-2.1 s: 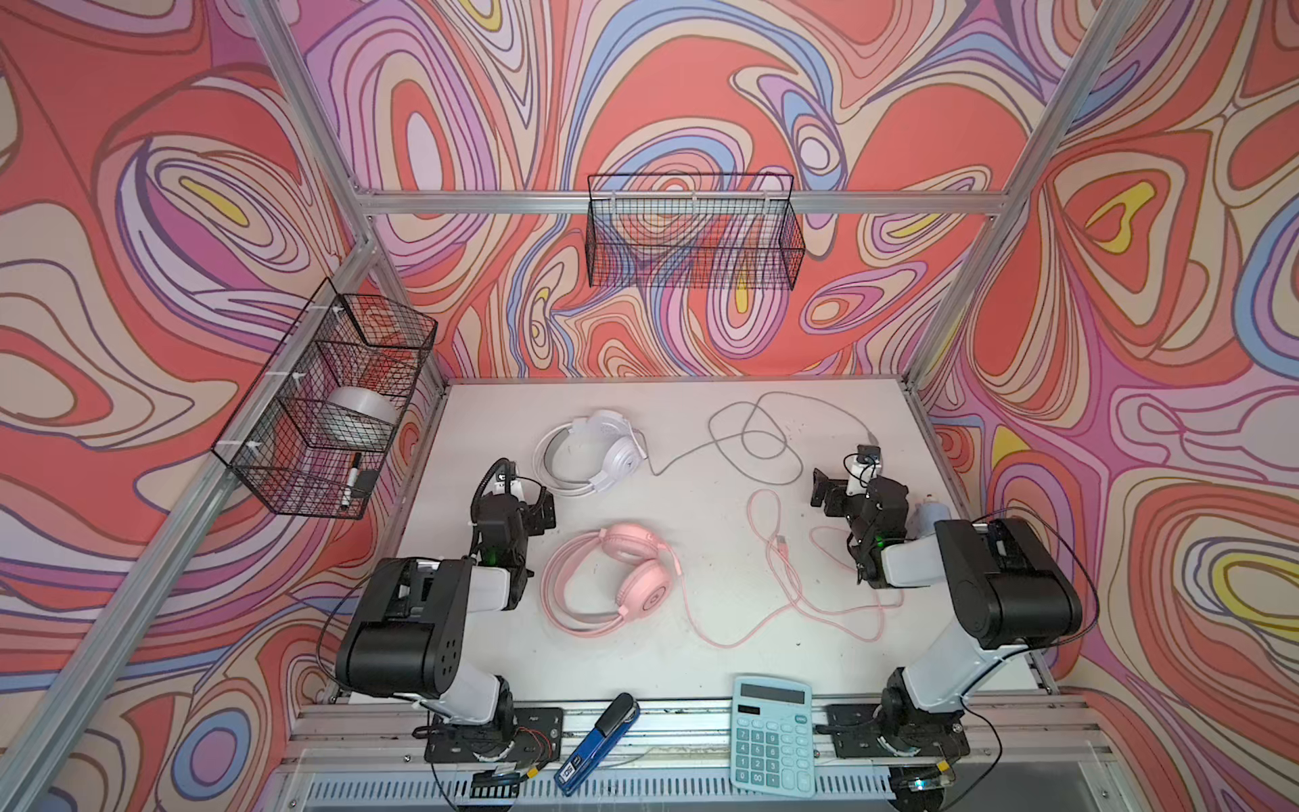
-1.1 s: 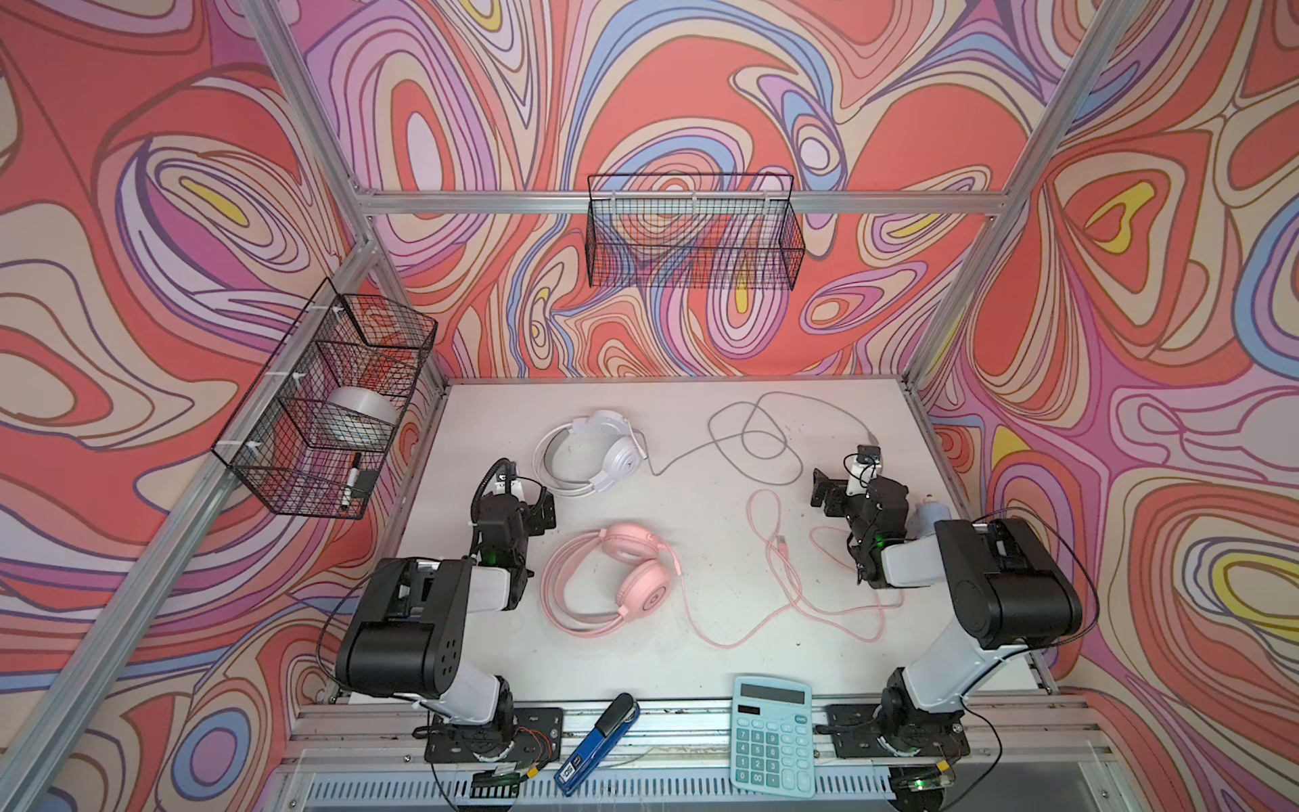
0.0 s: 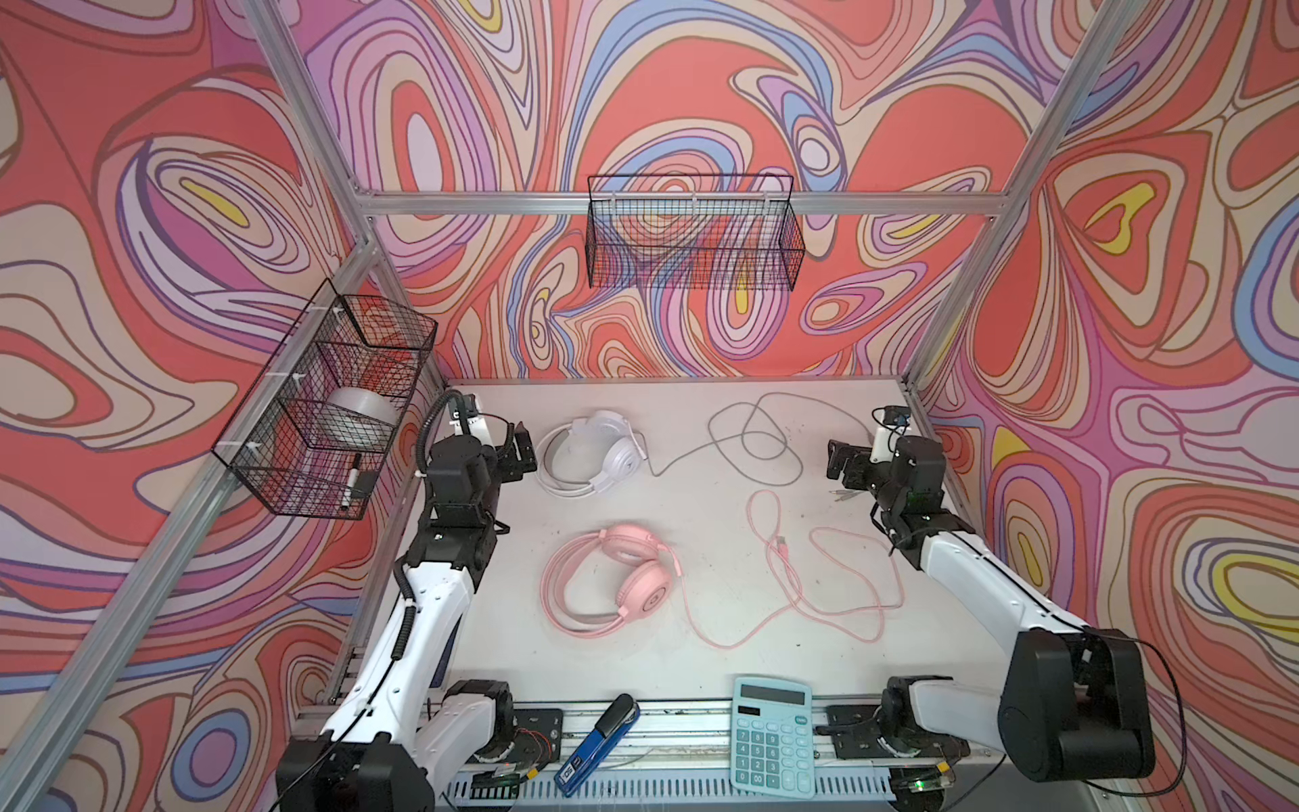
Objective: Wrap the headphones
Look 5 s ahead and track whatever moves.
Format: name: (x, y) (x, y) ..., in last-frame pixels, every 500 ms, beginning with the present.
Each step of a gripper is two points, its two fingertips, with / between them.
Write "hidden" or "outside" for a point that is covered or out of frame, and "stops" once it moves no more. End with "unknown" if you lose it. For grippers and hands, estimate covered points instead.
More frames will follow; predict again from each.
pink wired headphones: (613, 579) (613, 579) (613, 579) (613, 579) (613, 579) (613, 579) (617, 577) (623, 570) (639, 497) (643, 478) (645, 466)
robot's left gripper: (463, 434)/(521, 425) (490, 496)/(543, 478) (524, 570)/(577, 548) (535, 604)/(580, 585) (540, 624)/(576, 607) (544, 624)/(576, 609) (551, 618)/(568, 610) (555, 596)/(557, 595) (568, 523)/(570, 522) (574, 501)/(576, 500) (576, 489)/(579, 487)
robot's right gripper: (831, 442)/(880, 448) (818, 455)/(864, 462) (801, 479)/(846, 486) (789, 490)/(835, 495) (785, 500)/(832, 505) (784, 508)/(832, 513) (787, 513)/(835, 518) (785, 524)/(832, 530) (773, 533)/(818, 544) (751, 538)/(787, 552) (756, 553)/(791, 573)

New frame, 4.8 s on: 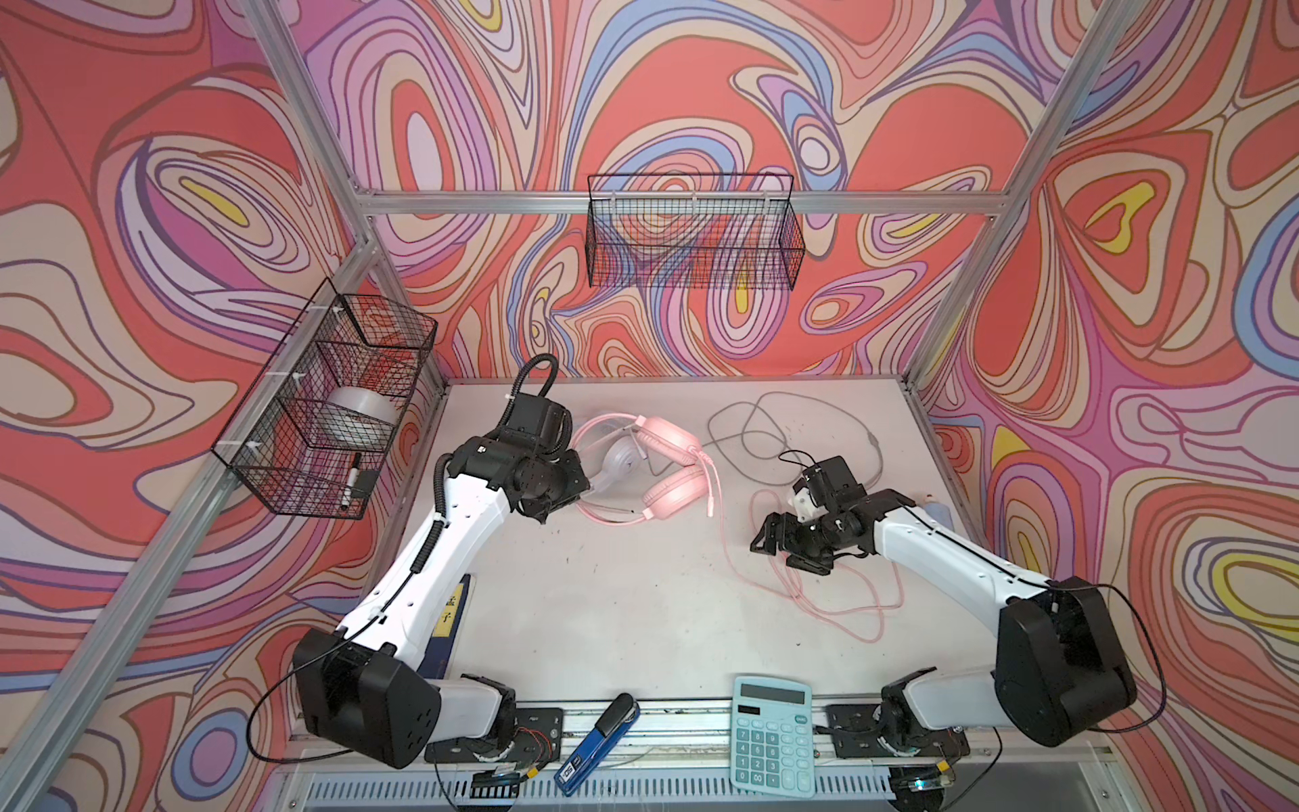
pink wired headphones: (645, 467) (645, 465) (645, 465) (645, 468) (645, 472) (644, 473) (643, 475) (636, 468) (625, 461) (614, 455) (613, 445)
robot's left gripper: (576, 491)/(578, 490) (577, 489)/(579, 488) (577, 489)/(579, 488) (577, 490)/(580, 489) (576, 495)/(579, 494) (575, 496)/(578, 495) (579, 500)/(581, 499) (575, 506)/(577, 505) (548, 474)/(550, 474) (536, 469)/(539, 468) (536, 459)/(539, 458)
robot's right gripper: (752, 548)/(787, 563) (756, 567)/(788, 594) (757, 571)/(780, 600) (762, 579)/(776, 596) (770, 586)/(773, 591) (777, 568)/(778, 569) (785, 511)/(786, 512) (777, 504)/(778, 504) (824, 496)/(825, 497) (834, 523)/(843, 529) (818, 521)/(850, 532)

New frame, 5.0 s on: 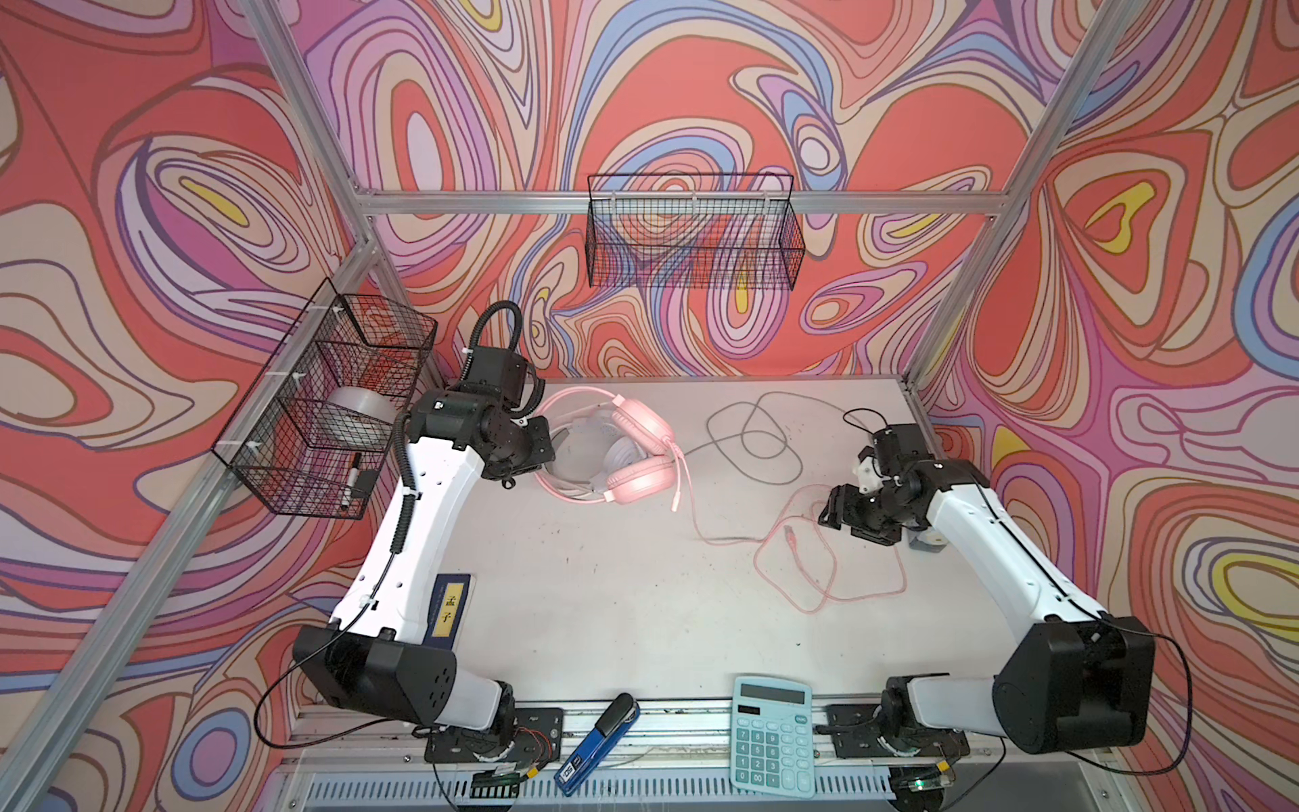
pink wired headphones: (613, 445) (613, 414) (613, 416) (613, 416) (613, 418) (615, 420) (615, 431) (615, 439) (615, 459) (623, 479) (627, 495)
robot's left gripper: (536, 459)/(539, 458) (539, 426)/(542, 426) (540, 429)/(543, 428) (539, 429)/(541, 429) (539, 432)/(541, 431) (539, 434)/(542, 433) (541, 450)/(544, 449) (542, 459)/(544, 458) (537, 478)/(540, 477) (551, 486)/(553, 486) (562, 494)/(564, 494)
robot's right gripper: (818, 521)/(850, 532) (756, 542)/(785, 531) (737, 533)/(759, 513) (726, 516)/(746, 501) (722, 516)/(737, 504) (719, 517)/(725, 511) (725, 517)/(726, 516) (724, 536)/(725, 534) (708, 511)/(708, 509) (692, 469)/(693, 468) (687, 443)/(688, 442)

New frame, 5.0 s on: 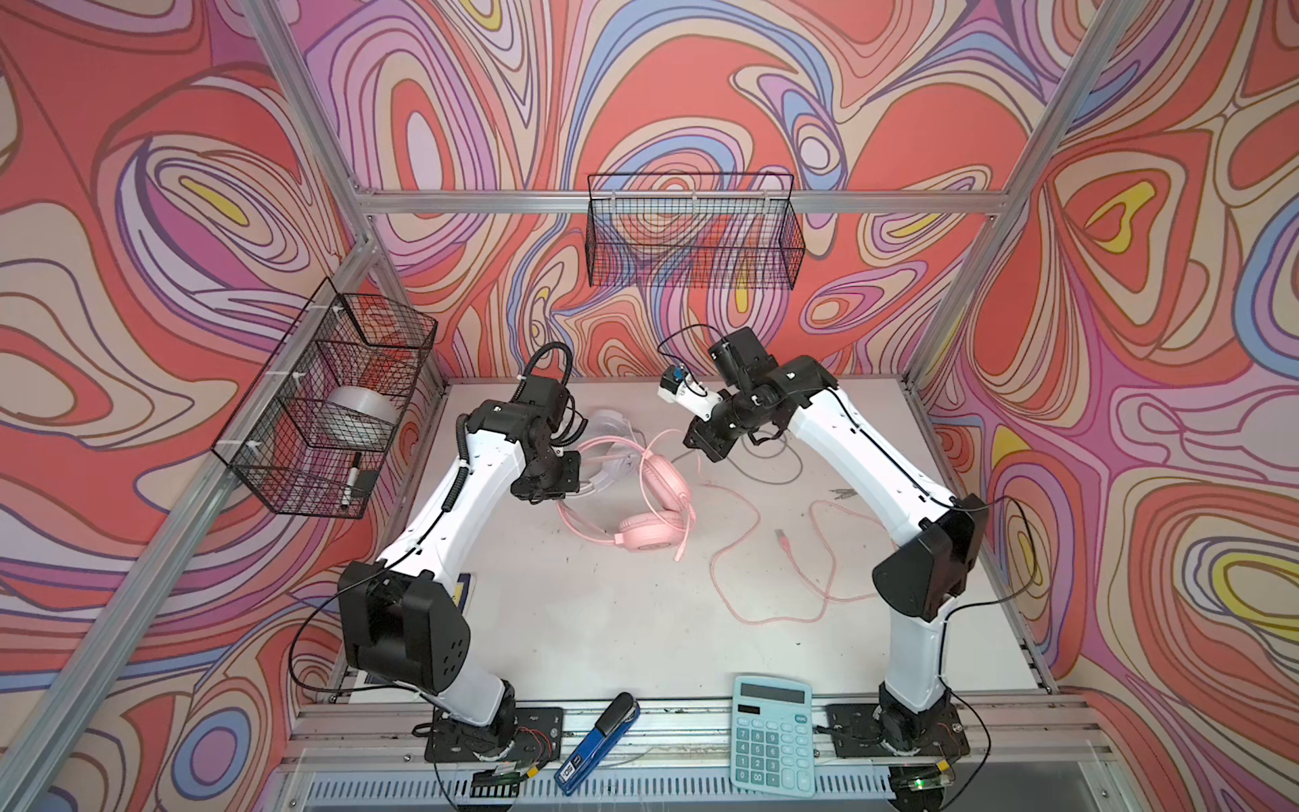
pink wired headphones: (627, 495) (628, 495) (629, 495) (629, 489) (627, 478) (625, 467) (625, 460) (625, 460) (625, 461) (622, 453) (618, 447)
robot's right gripper: (687, 443)/(688, 442) (679, 448)/(680, 448) (675, 465)/(685, 461) (684, 471)/(696, 467) (688, 480)/(702, 477) (695, 504)/(710, 501) (709, 508)/(725, 505) (713, 532)/(737, 534) (708, 535)/(728, 540) (723, 551)/(724, 551) (721, 540)/(722, 539)

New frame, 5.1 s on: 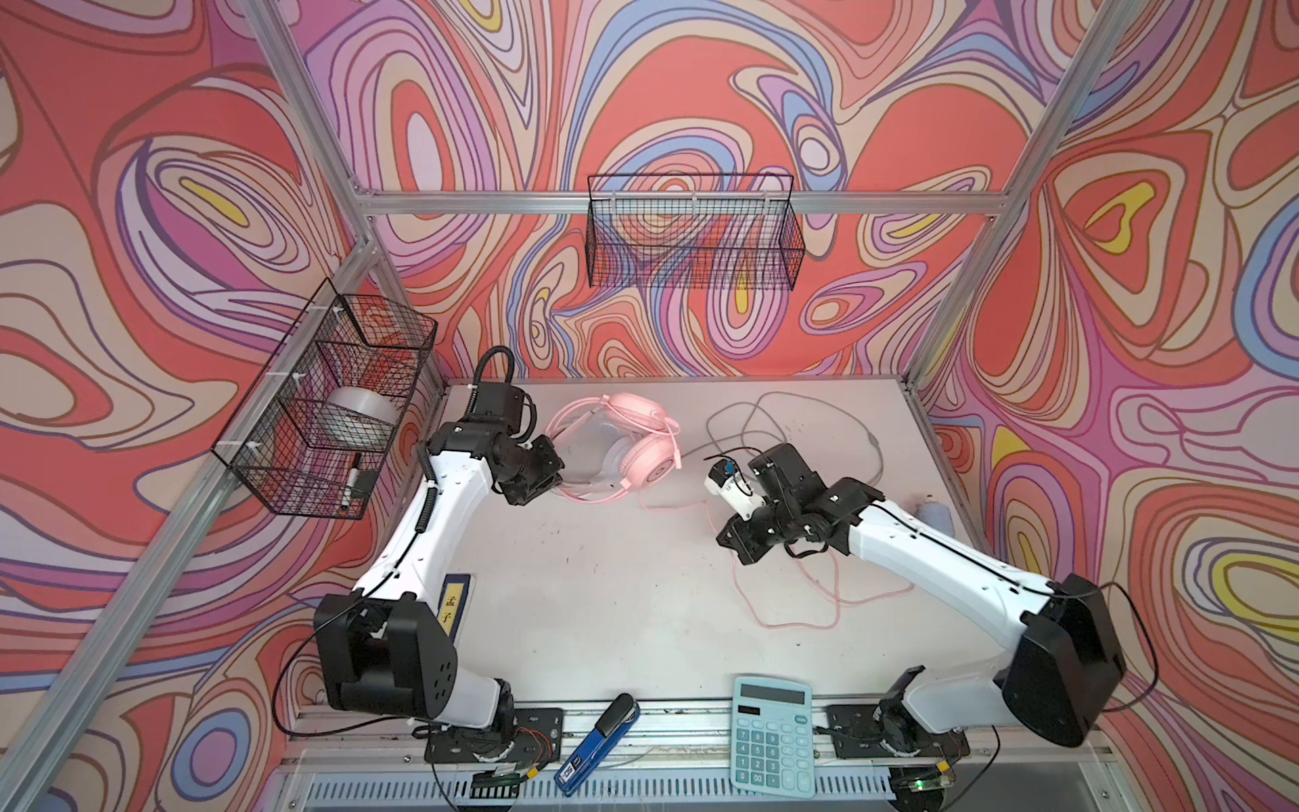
pink wired headphones: (617, 447) (611, 449) (614, 474) (631, 499) (636, 510) (637, 518) (637, 522) (644, 522) (645, 517) (647, 498) (648, 485)
robot's left gripper: (558, 481)/(560, 479) (548, 483)/(550, 481) (551, 500)/(553, 499) (566, 512)/(568, 511) (570, 510)/(572, 510) (570, 516)/(573, 516) (574, 517)/(576, 517) (580, 519)/(582, 519) (582, 517)/(584, 516) (581, 509)/(584, 509) (587, 497)/(590, 497)
robot's right gripper: (719, 541)/(720, 540) (704, 554)/(704, 553) (690, 533)/(690, 531) (691, 483)/(691, 482) (691, 443)/(691, 442) (699, 423)/(700, 422) (696, 442)/(696, 441) (691, 463)/(693, 462) (701, 492)/(713, 488) (717, 516)/(731, 511) (739, 545)/(755, 539)

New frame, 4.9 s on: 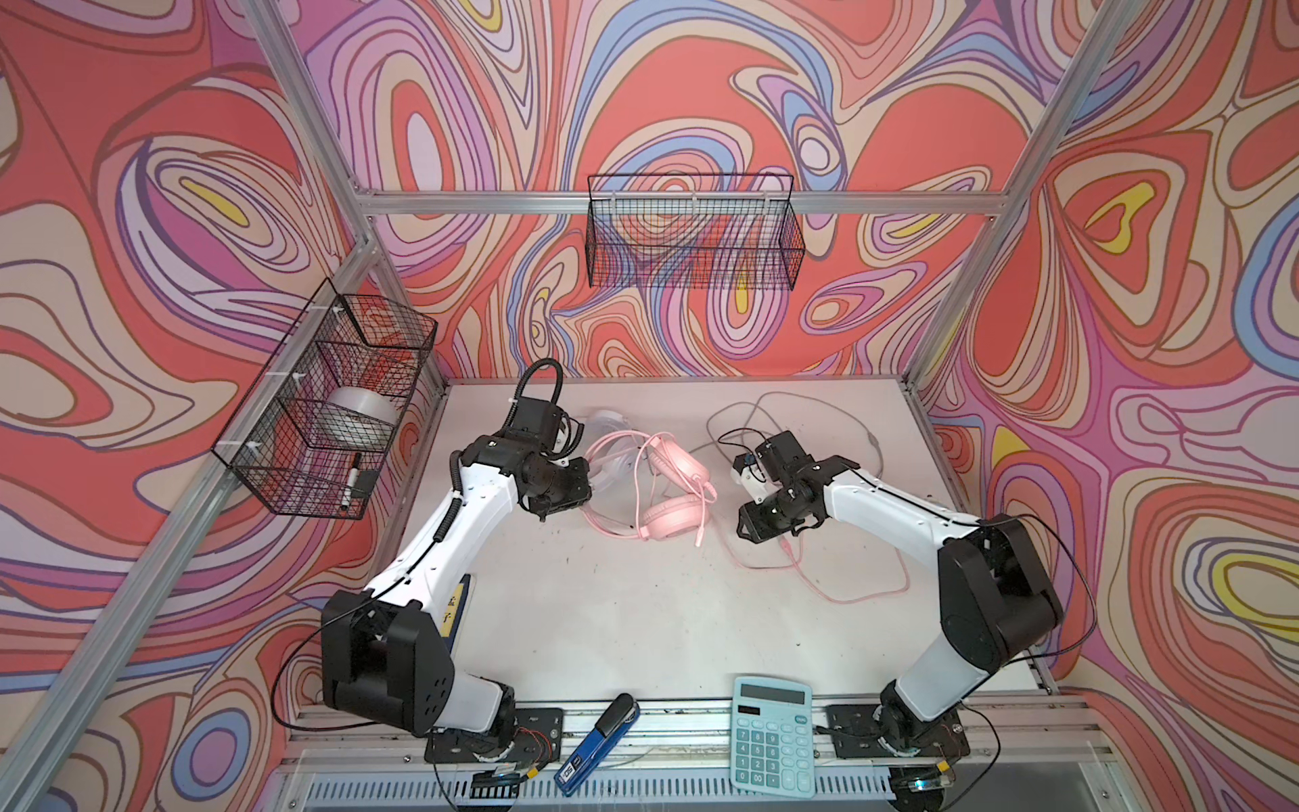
robot's right gripper: (739, 534)/(754, 528) (733, 568)/(749, 559) (740, 571)/(746, 568) (734, 563)/(735, 562) (725, 568)/(725, 567) (710, 559)/(711, 557) (690, 545)/(690, 543) (682, 516)/(682, 514) (697, 484)/(697, 481) (684, 460)/(684, 458) (682, 451)/(683, 449)

